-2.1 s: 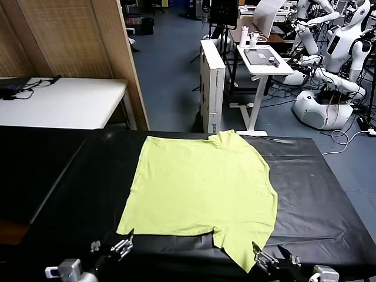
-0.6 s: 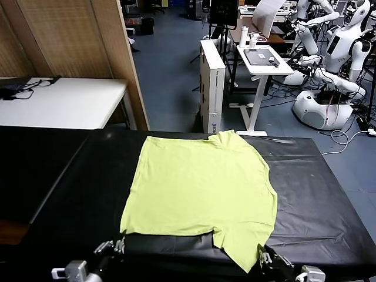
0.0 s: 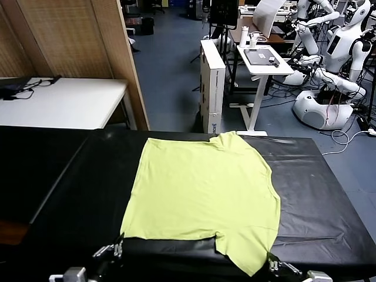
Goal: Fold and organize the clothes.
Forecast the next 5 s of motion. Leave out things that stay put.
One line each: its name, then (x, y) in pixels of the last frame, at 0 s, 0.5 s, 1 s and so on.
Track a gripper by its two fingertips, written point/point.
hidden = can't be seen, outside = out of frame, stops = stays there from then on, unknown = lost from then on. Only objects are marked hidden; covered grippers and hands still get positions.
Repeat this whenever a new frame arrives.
lime green T-shirt: (207, 194) (206, 189) (206, 185) (206, 179) (206, 176) stops
robot's left gripper: (122, 234)/(124, 234) (122, 230)/(125, 230) (126, 212)/(128, 212) (129, 199)/(132, 199) (131, 189)/(133, 189) (133, 181)/(136, 181) (129, 178)/(142, 179) (125, 188)/(146, 189) (126, 200)/(149, 201) (127, 200)/(147, 200) (136, 201)/(138, 201)
robot's right gripper: (275, 257)/(272, 256) (274, 230)/(271, 230) (272, 200)/(269, 200) (270, 180)/(268, 179) (266, 176)/(264, 176) (267, 176)/(265, 176) (271, 177)/(259, 175) (286, 190)/(263, 190) (290, 203)/(266, 203) (287, 204)/(267, 205) (277, 206)/(275, 206)

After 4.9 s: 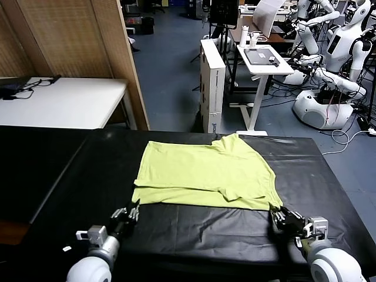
lime green T-shirt: (207, 175) (207, 179) (206, 189) (202, 197) stops
robot's left gripper: (136, 200)/(138, 200) (133, 204)/(135, 204) (128, 219)/(130, 219) (116, 227)/(126, 228) (99, 235)/(126, 234) (99, 205)/(124, 205) (119, 167)/(140, 166) (128, 152)/(148, 153) (131, 156)/(149, 156) (130, 159)/(149, 160) (137, 157)/(145, 157)
robot's right gripper: (277, 205)/(275, 205) (283, 218)/(281, 218) (284, 222)/(282, 222) (284, 229)/(277, 230) (289, 220)/(263, 223) (283, 176)/(260, 179) (268, 160)/(249, 161) (259, 156)/(241, 158) (253, 157)/(236, 160) stops

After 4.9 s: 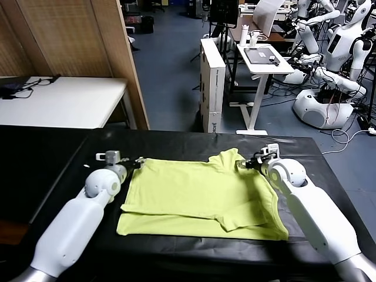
lime green T-shirt: (201, 199) (202, 197) (203, 196) (204, 194) (204, 201) (205, 208) stops
robot's left gripper: (135, 157)/(146, 157) (141, 158)/(144, 158) (142, 158)/(145, 158) (137, 155)/(140, 155) (133, 170)/(136, 171) (134, 194)/(137, 194) (132, 205)/(135, 206) (125, 210)/(137, 212) (111, 200)/(135, 201) (119, 184)/(141, 184) (121, 182)/(142, 182)
robot's right gripper: (254, 158)/(236, 160) (248, 159)/(241, 160) (246, 155)/(244, 155) (252, 149)/(250, 149) (262, 166)/(260, 166) (269, 184)/(267, 184) (267, 201)/(265, 202) (269, 205)/(258, 207) (282, 187)/(259, 190) (287, 179)/(266, 178) (285, 183)/(264, 181)

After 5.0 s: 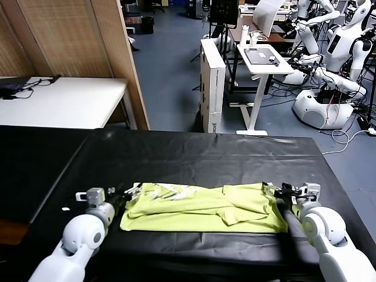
robot's left gripper: (121, 182)/(142, 182) (122, 185)/(143, 185) (134, 185)/(139, 184) (134, 184)/(137, 184) (128, 184)/(130, 184) (118, 184)/(135, 183) (118, 192)/(137, 190) (120, 204)/(138, 203) (123, 208)/(140, 206) (129, 210)/(146, 208) (132, 210)/(149, 208)
robot's right gripper: (285, 183)/(264, 181) (282, 184)/(263, 182) (274, 185)/(267, 185) (272, 182)/(270, 182) (276, 179)/(274, 179) (282, 169)/(269, 168) (295, 158)/(273, 158) (304, 161)/(282, 161) (303, 162)/(281, 162) (299, 162)/(277, 162) (297, 162)/(274, 161)

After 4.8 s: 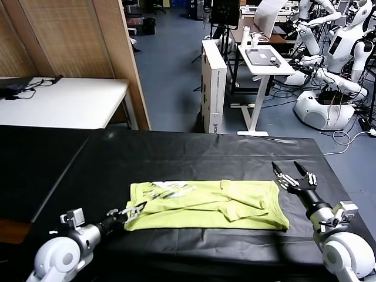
lime green T-shirt: (205, 206) (197, 206) (189, 206) (180, 206) (175, 205) (182, 205) (191, 204) (195, 203) stops
robot's left gripper: (131, 210)/(148, 208) (131, 210)/(147, 208) (138, 210)/(141, 209) (123, 203)/(126, 203) (91, 192)/(94, 191) (144, 196)/(147, 196) (183, 192)/(186, 192) (206, 193)/(208, 193) (214, 195)/(217, 195) (216, 197)/(221, 196) (212, 192)/(233, 191)
robot's right gripper: (297, 162)/(275, 161) (296, 161)/(274, 161) (295, 160)/(273, 160) (297, 161)/(275, 159) (297, 165)/(275, 163) (306, 178)/(283, 176) (308, 183)/(284, 181) (305, 183)/(281, 182) (303, 184)/(279, 183) (301, 184)/(277, 183) (290, 186)/(267, 188)

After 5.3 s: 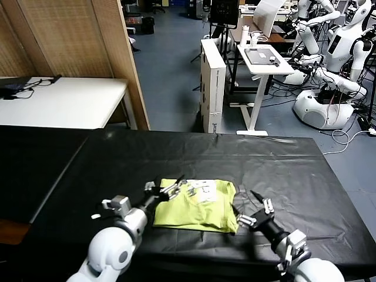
lime green T-shirt: (196, 205) (196, 205) (196, 205) (196, 205) (197, 205) (197, 206) (197, 206) (198, 206) (165, 201) (168, 199) (170, 197)
robot's left gripper: (185, 178)/(205, 179) (152, 180)/(173, 180) (148, 183)/(169, 184) (148, 184)/(169, 185) (147, 188)/(168, 188) (148, 192)/(169, 191) (152, 197)/(172, 195) (160, 199)/(167, 198) (155, 193)/(157, 193) (103, 177)/(106, 177) (122, 172)/(125, 172)
robot's right gripper: (264, 186)/(242, 195) (233, 204)/(215, 223) (232, 213)/(218, 228) (230, 220)/(228, 221) (240, 209)/(225, 220) (257, 196)/(234, 206) (259, 192)/(236, 202) (260, 192)/(236, 201) (265, 190)/(242, 198) (265, 192)/(242, 197) (268, 193)/(244, 199)

